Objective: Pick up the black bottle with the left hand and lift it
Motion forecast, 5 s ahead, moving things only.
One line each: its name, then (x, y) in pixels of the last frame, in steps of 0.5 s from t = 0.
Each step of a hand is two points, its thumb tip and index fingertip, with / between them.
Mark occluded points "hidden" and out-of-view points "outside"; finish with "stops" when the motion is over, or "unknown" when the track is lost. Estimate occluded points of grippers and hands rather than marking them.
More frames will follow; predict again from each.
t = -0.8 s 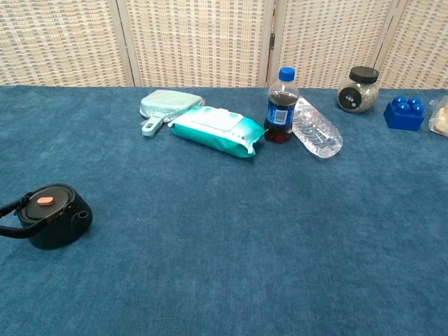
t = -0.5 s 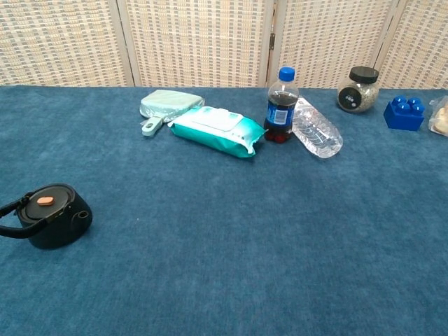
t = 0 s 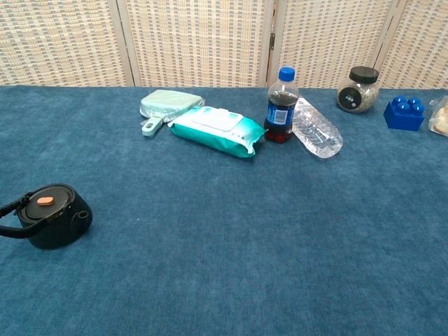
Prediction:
black teapot: (53, 216) (53, 216) (53, 216) (60, 210) (79, 196) stops
left robot hand: outside outside (0, 228)/(43, 165) (2, 225)/(60, 161) (25, 202)/(75, 143) (2, 205)/(51, 157) (3, 230)/(54, 185) (9, 235)/(54, 194) (16, 239)/(54, 202) (21, 242)/(52, 210) (27, 248)/(56, 217)

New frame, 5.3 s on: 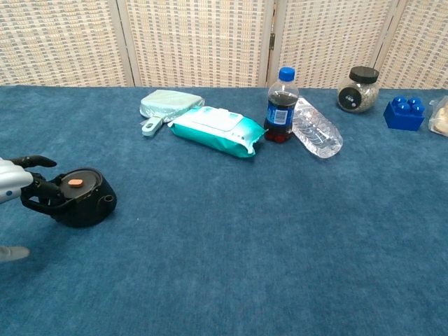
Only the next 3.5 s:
black teapot: (80, 197) (78, 200) (78, 207) (80, 207) (74, 214) (57, 176) (40, 168) (37, 167)
left robot hand: (29, 252)/(58, 221) (31, 261)/(59, 231) (41, 261)/(38, 242) (61, 243)/(36, 213) (93, 186)/(49, 183) (74, 123)/(22, 135) (57, 125)/(7, 129) (51, 130)/(0, 132)

